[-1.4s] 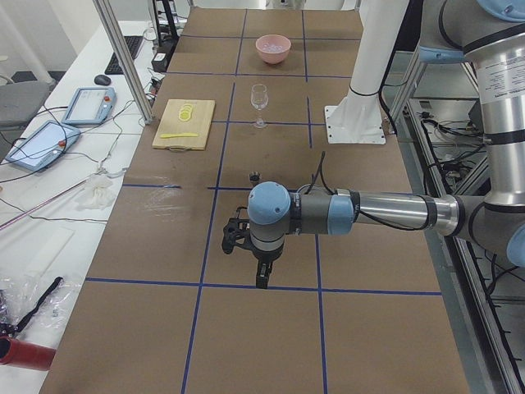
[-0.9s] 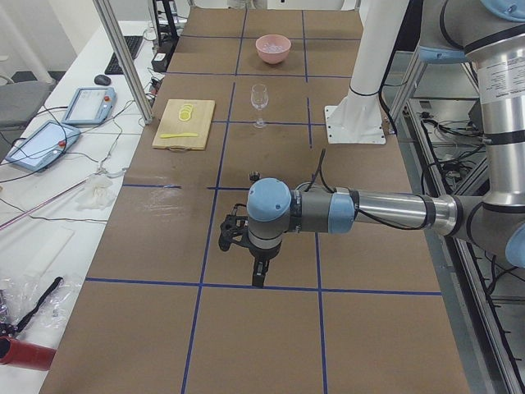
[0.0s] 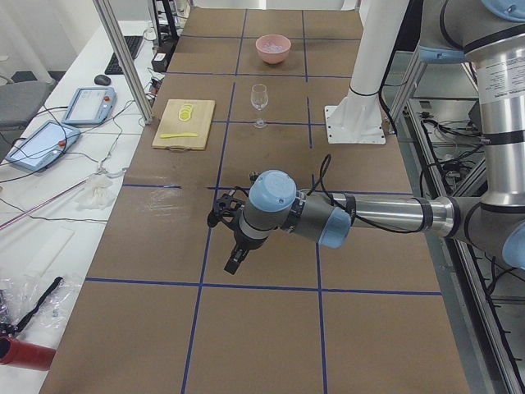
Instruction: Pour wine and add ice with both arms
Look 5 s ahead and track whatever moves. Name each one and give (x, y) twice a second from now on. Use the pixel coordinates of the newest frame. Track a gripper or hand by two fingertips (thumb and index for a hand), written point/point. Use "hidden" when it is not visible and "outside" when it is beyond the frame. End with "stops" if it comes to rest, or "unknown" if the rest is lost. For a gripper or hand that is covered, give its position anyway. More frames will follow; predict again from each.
hand on the left: outside outside outside outside (37, 33)/(34, 38) (83, 39)/(85, 41) (130, 46)/(135, 45) (130, 46)/(135, 45) (129, 39)/(136, 38) (129, 34)/(136, 33) outside
hand on the right: outside outside (144, 8)/(147, 11) (131, 8)/(134, 10) (114, 7)/(116, 9) outside outside outside outside outside outside
robot's left gripper: (231, 268)/(247, 242) (203, 239)/(228, 223) (206, 198)/(229, 183) (214, 173)/(230, 156) (230, 170)/(240, 152) (247, 178)/(253, 160) (254, 185)/(258, 168) (254, 193)/(258, 176) (254, 197)/(258, 180) (253, 196)/(257, 181) (251, 193)/(254, 180)

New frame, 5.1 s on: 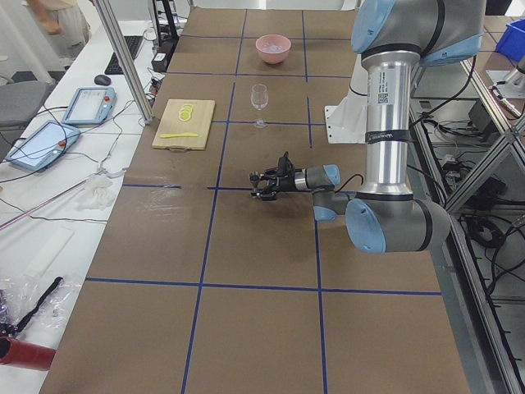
steel jigger: (254, 185) (254, 185) (254, 185) (254, 183) (252, 173) (248, 155) (240, 126) (244, 115) (249, 104) (253, 94) (253, 92)
robot's left gripper: (251, 194)/(254, 180) (251, 194)/(254, 181) (251, 190)/(252, 184) (250, 188)/(251, 184) (249, 181)/(250, 177) (245, 158)/(247, 155) (235, 129)/(238, 127) (234, 110)/(237, 109) (241, 99)/(243, 99) (250, 97)/(252, 97) (250, 94)/(252, 95)

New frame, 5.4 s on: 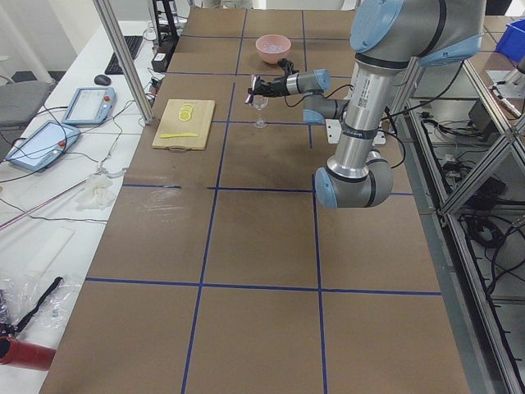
steel jigger: (252, 90) (250, 89) (249, 89) (248, 87) (249, 85) (251, 82) (252, 84) (253, 100) (253, 116) (253, 138) (252, 162)
robot's left gripper: (248, 92)/(250, 94) (245, 90)/(248, 93) (245, 88)/(246, 91) (246, 87)/(248, 91) (247, 85)/(249, 89) (248, 82)/(250, 86) (248, 81)/(250, 85) (247, 90)/(248, 92) (249, 113)/(251, 113) (251, 146)/(253, 143) (250, 171)/(251, 167)

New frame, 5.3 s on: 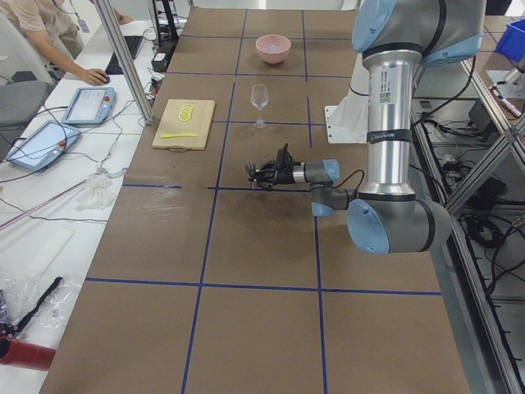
robot's left gripper: (248, 182)/(249, 178) (248, 187)/(249, 184) (249, 187)/(250, 183) (249, 187)/(250, 183) (249, 188)/(251, 181) (250, 191)/(254, 177) (249, 184)/(253, 167) (240, 174)/(245, 157) (208, 175)/(218, 162) (168, 175)/(184, 167) (162, 209)/(182, 194)

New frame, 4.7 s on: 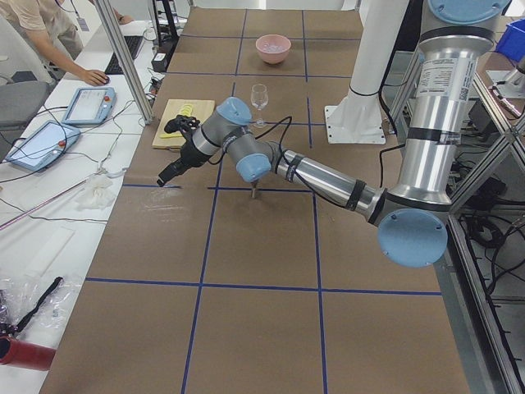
robot's left gripper: (160, 184)/(178, 174) (177, 235)/(194, 215) (218, 268)/(227, 241) (247, 288)/(256, 259) (248, 289)/(257, 260) (245, 286)/(255, 258) (242, 283)/(252, 255) stops
robot's right gripper: outside outside outside (273, 3)/outside (272, 15)/(270, 9) (271, 31)/(271, 25) (273, 46)/(273, 40) (274, 50)/(274, 44) (273, 50)/(273, 47) (272, 50)/(272, 48) (268, 48)/(268, 46)

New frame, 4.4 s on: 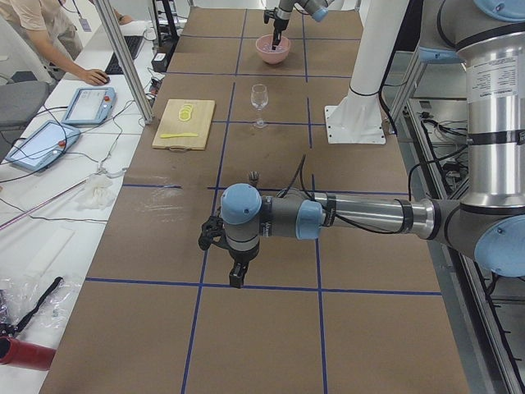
robot's left gripper: (240, 282)/(250, 254) (239, 282)/(250, 254) (236, 287)/(247, 259) (239, 293)/(249, 265) (239, 295)/(250, 266) (242, 297)/(252, 268) (244, 298)/(254, 269) (243, 298)/(253, 269) (243, 299)/(252, 270) (244, 299)/(253, 270) (254, 299)/(262, 269)
robot's right gripper: (272, 50)/(272, 48) (269, 48)/(269, 46) (263, 55)/(263, 53) (267, 68)/(267, 65) (263, 81)/(263, 78) (260, 88)/(260, 85) (260, 89)/(260, 86) (261, 90)/(262, 80) (261, 79)/(260, 67) (254, 53)/(251, 43) (256, 28)/(251, 17)

